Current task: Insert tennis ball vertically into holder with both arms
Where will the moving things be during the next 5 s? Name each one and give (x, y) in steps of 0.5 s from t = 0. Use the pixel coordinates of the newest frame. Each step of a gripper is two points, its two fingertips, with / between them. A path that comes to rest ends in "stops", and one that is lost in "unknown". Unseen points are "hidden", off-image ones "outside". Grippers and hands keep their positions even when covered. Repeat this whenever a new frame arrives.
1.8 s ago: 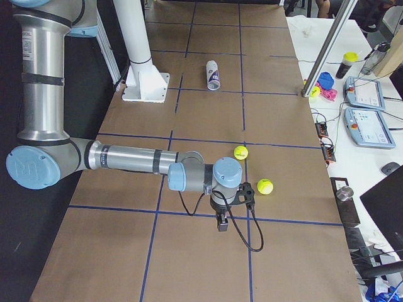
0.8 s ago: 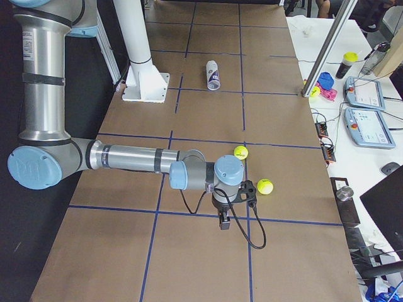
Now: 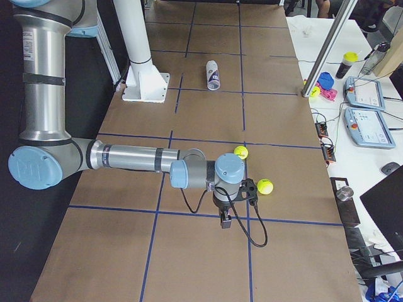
robot's left gripper: (245, 0)/(238, 5) (247, 21)/(236, 25) (236, 44)/(224, 46) (225, 59)/(212, 62) (218, 68)/(204, 71) (216, 76)/(203, 79) (217, 79)/(204, 82) (219, 81)/(206, 84) (220, 84)/(207, 87) (219, 85)/(208, 87) (221, 81)/(210, 84)

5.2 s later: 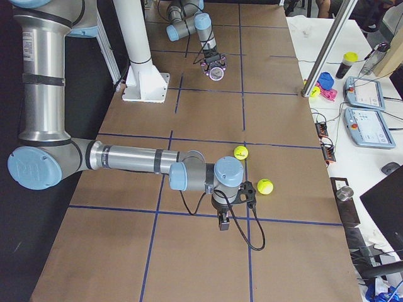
white and blue tennis ball can: (215, 68) (211, 60) (208, 52) (216, 56) (225, 60) (227, 65) (226, 70) (225, 74) stops
robot's left gripper: (222, 77)/(211, 80) (220, 63)/(207, 67) (218, 52)/(204, 55) (225, 46)/(211, 49) (236, 52)/(225, 57) (235, 62)/(225, 67) (233, 67)/(222, 72) stops
robot's right gripper: (218, 203)/(221, 225) (218, 203)/(221, 225) (218, 203)/(221, 225) (218, 203)/(221, 225) (218, 203)/(221, 225) (218, 202)/(222, 225) (218, 202)/(222, 225) (222, 199)/(226, 221) (241, 166)/(248, 184) (248, 139)/(254, 153) (246, 137)/(253, 149)

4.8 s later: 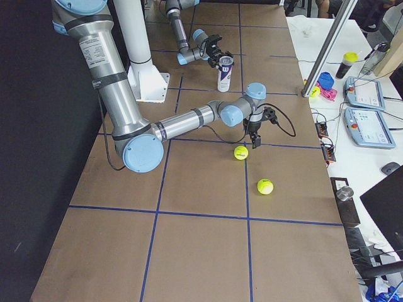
yellow tennis ball: (241, 152) (241, 153) (241, 153) (242, 145) (245, 133) (239, 100) (233, 66) (229, 59) (225, 52) hidden hidden
robot's right gripper: (247, 135)/(254, 148) (244, 142)/(251, 154) (240, 147)/(246, 159) (240, 148)/(245, 157) (244, 126)/(248, 135) (241, 91)/(243, 100) (233, 59)/(231, 68) (229, 50)/(226, 57) (227, 51)/(225, 58) stops

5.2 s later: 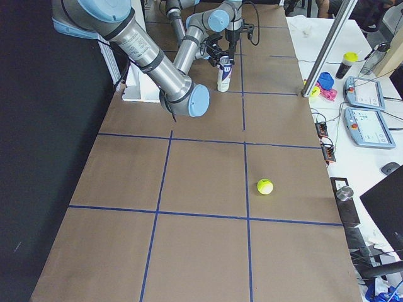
yellow tennis ball: (265, 186) (265, 186) (265, 186) (265, 186) (266, 185) (267, 180) (268, 176) (257, 130) (246, 85) (236, 62) (229, 53)
robot's right gripper: (232, 52)/(230, 62) (248, 66)/(249, 77) (265, 110)/(273, 123) (268, 161)/(279, 175) (260, 179)/(272, 193) (257, 183)/(269, 196) (263, 174)/(271, 183) (261, 128)/(266, 138) (243, 78)/(244, 87) (231, 56)/(231, 64) (228, 53)/(227, 60)

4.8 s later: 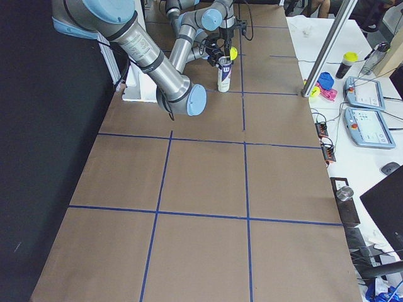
robot's left gripper: (233, 65)/(222, 69) (233, 65)/(222, 69) (233, 65)/(222, 69) (233, 65)/(223, 69) (233, 64)/(223, 69) (235, 60)/(224, 65) (236, 50)/(224, 55) (247, 35)/(235, 43) (261, 23)/(251, 33) (264, 11)/(257, 21) (250, 4)/(247, 11)
robot's right gripper: (229, 53)/(229, 60) (226, 52)/(225, 59) (225, 54)/(225, 60) (225, 51)/(224, 61) (227, 50)/(226, 60) (243, 61)/(245, 72) (255, 85)/(261, 96) (261, 118)/(271, 132) (247, 159)/(258, 177) (223, 189)/(233, 209) (214, 198)/(222, 219)

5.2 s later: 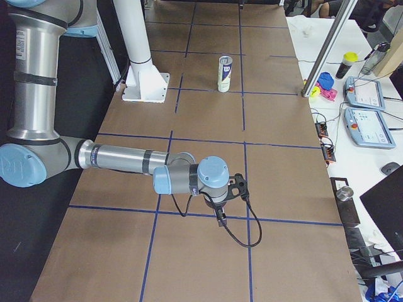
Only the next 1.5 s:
robot's left gripper: (245, 4)/(242, 10) outside/(228, 4) outside/(222, 0) outside/(222, 1)

